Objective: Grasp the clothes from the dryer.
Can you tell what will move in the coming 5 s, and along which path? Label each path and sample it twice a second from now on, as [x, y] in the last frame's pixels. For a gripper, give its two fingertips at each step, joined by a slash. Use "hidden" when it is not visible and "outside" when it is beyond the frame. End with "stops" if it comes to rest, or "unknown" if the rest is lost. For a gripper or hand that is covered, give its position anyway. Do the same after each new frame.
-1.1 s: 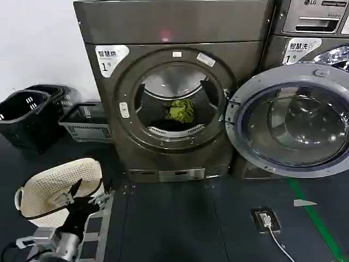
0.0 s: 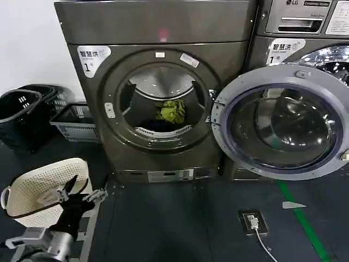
dark blue garment: [159, 126] [148, 126] [140, 126] [131, 127] [130, 130] [127, 138] [127, 144] [126, 152] [124, 160] stops
black robot gripper: [77, 175]/[107, 175] [78, 175]/[108, 175] [81, 174]/[111, 174] [85, 174]/[114, 174] [86, 171]/[115, 171] [83, 169]/[113, 169] [81, 170]/[111, 170] [80, 168]/[111, 169] [81, 166]/[111, 167] [95, 148]/[121, 148] [109, 129]/[132, 128]

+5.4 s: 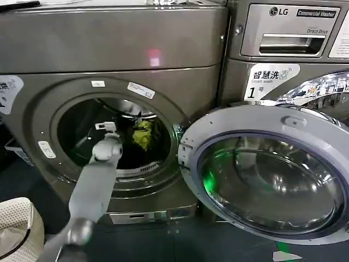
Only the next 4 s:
dark blue garment: [125, 160] [125, 160] [125, 160] [125, 160] [126, 159] [131, 150] [143, 131] [137, 119] [131, 119]
black robot gripper: [119, 114]/[141, 112] [123, 123]/[138, 128] [127, 131]/[135, 144] [129, 139]/[133, 153] [128, 146]/[133, 153] [130, 143]/[135, 146] [136, 125]/[141, 128] [129, 116]/[133, 117] [123, 118]/[129, 118]

